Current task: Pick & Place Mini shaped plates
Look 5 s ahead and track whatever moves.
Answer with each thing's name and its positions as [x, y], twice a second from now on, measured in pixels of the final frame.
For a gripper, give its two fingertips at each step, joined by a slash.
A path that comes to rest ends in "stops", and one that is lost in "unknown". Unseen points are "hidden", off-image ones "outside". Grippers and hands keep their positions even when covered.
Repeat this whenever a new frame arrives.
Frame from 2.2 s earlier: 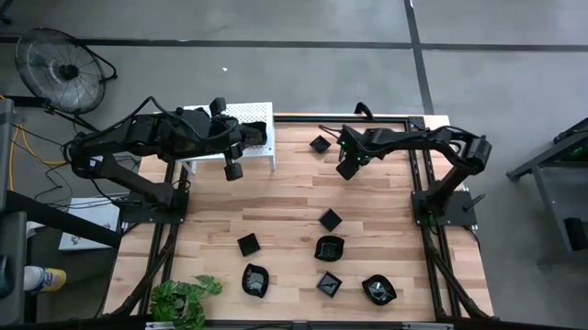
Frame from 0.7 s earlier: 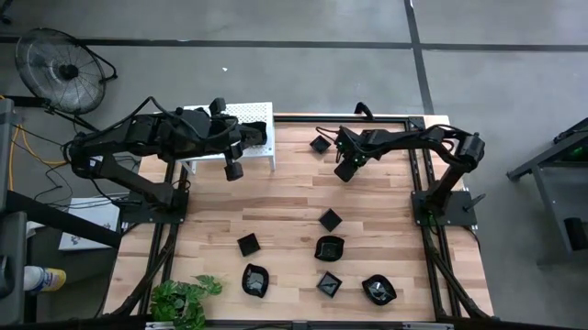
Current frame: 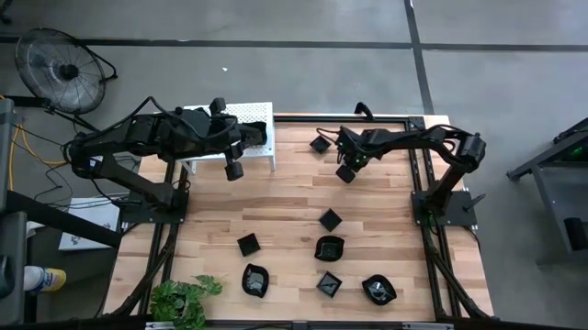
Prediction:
small black square dish: [350, 162] [350, 160] [347, 156] [345, 155] [353, 155] [370, 166] [371, 179] [367, 190] [361, 194] [356, 197] [356, 197]
robot's left gripper: [259, 130]/[261, 138] [259, 130]/[262, 138] [261, 131]/[263, 138] [278, 141]/[280, 148] [309, 144]/[310, 152] [330, 144]/[329, 152] [346, 162]/[342, 170] [343, 182]/[338, 189] [346, 183]/[340, 190] [344, 193]/[338, 200] [348, 195]/[342, 201]
robot's right gripper: [350, 167]/[351, 166] [350, 163]/[350, 163] [346, 162]/[346, 162] [350, 162]/[350, 162] [360, 163]/[360, 163] [382, 175]/[382, 175] [377, 190]/[377, 189] [380, 195]/[380, 195] [369, 201]/[369, 201] stops

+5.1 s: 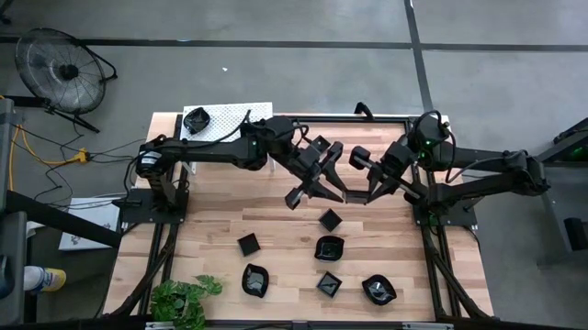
small black square dish: [356, 197] [357, 198] [357, 198] [352, 187] [346, 175] [338, 163] [302, 159] [265, 155] [248, 155] hidden hidden
robot's left gripper: [348, 195]/[342, 201] [345, 197]/[344, 199] [345, 198]/[345, 198] [345, 197]/[345, 198] [345, 194]/[345, 194] [327, 162]/[327, 162] [276, 129]/[276, 129] [237, 128]/[237, 128] [227, 137]/[227, 137] [221, 144]/[221, 144] [222, 138]/[222, 138]
robot's right gripper: [367, 200]/[367, 200] [367, 201]/[367, 201] [367, 201]/[366, 200] [369, 201]/[360, 195] [380, 190]/[368, 182] [386, 177]/[376, 168] [384, 176]/[374, 168] [380, 173]/[371, 165] [377, 170]/[368, 161] stops

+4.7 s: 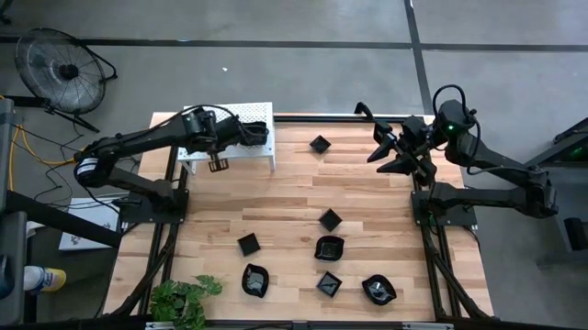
robot's left gripper: [219, 141]/[219, 141] [222, 140]/[222, 140] [223, 142]/[223, 142] [225, 136]/[226, 144] [223, 130]/[226, 139] [228, 123]/[231, 133] [235, 126]/[239, 136] [221, 120]/[225, 130] [208, 120]/[213, 130] [205, 122]/[209, 133] [204, 123]/[208, 134]
robot's right gripper: [376, 169]/[367, 160] [376, 169]/[367, 160] [376, 169]/[367, 160] [375, 171]/[366, 162] [362, 159]/[357, 151] [335, 150]/[334, 143] [315, 140]/[317, 133] [314, 141]/[319, 135] [313, 145]/[318, 140] [313, 148]/[319, 143] [313, 150]/[318, 145]

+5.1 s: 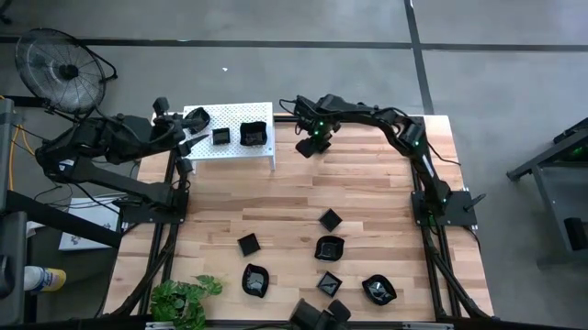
small black square plate: [320, 144] [320, 144] [320, 144] [320, 143] [321, 143] [322, 146] hidden hidden [324, 161] [336, 192] [336, 206]
robot's left gripper: [204, 123]/[208, 134] [205, 125]/[208, 136] [205, 125]/[208, 135] [205, 125]/[208, 135] [205, 125]/[208, 135] [205, 125]/[208, 135] [205, 125]/[208, 136] [205, 121]/[209, 132] [252, 136]/[254, 147] [306, 179]/[303, 192] [319, 194]/[313, 207]
robot's right gripper: [311, 151]/[317, 147] [313, 153]/[318, 148] [313, 152]/[318, 147] [315, 149]/[319, 146] [318, 148]/[318, 148] [318, 153]/[318, 153] [321, 151]/[321, 151] [327, 144]/[327, 144] [336, 166]/[336, 166] [349, 195]/[349, 195] [352, 204]/[351, 204]

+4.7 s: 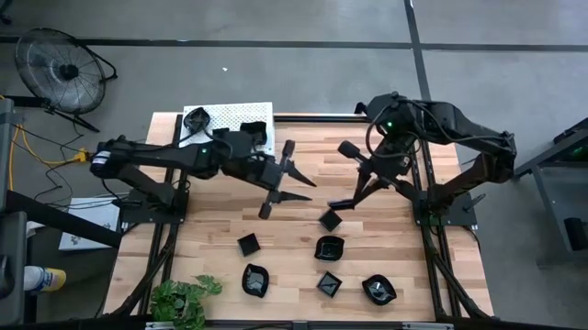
small black square plate: [341, 204] [334, 206] [325, 204] [325, 204] [324, 204] [324, 204] [324, 201] [320, 170] hidden hidden hidden
robot's left gripper: [316, 187]/[312, 199] [319, 196]/[313, 208] [317, 202]/[310, 214] [317, 202]/[310, 214] [314, 208]/[313, 209] [313, 209]/[313, 209] [314, 207]/[314, 207] [318, 180]/[318, 180] [272, 137]/[272, 137] [236, 120]/[236, 120] [227, 131]/[227, 131]
robot's right gripper: [354, 204]/[354, 204] [347, 205]/[346, 205] [338, 202]/[338, 202] [337, 202]/[337, 202] [336, 202]/[336, 202] [337, 202]/[335, 200] [345, 198]/[334, 187] [356, 146]/[353, 129] [362, 129]/[362, 113] [363, 123]/[363, 107] [363, 121]/[364, 107]

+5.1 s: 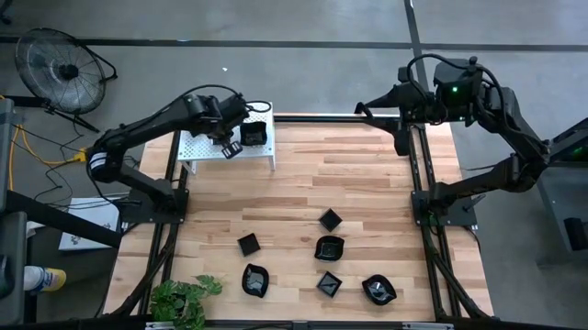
robot's left gripper: [225, 132]/[225, 132] [225, 130]/[225, 130] [219, 135]/[219, 135] [226, 138]/[226, 138] [226, 140]/[226, 140] [224, 139]/[224, 139] [223, 139]/[223, 139] [222, 138]/[222, 138] [220, 143]/[220, 143] [222, 139]/[222, 139] [222, 138]/[222, 138]
robot's right gripper: [363, 121]/[364, 107] [363, 121]/[364, 107] [363, 124]/[364, 110] [363, 126]/[363, 112] [363, 128]/[363, 113] [363, 128]/[363, 114] [363, 129]/[363, 115] [363, 131]/[363, 116] stops

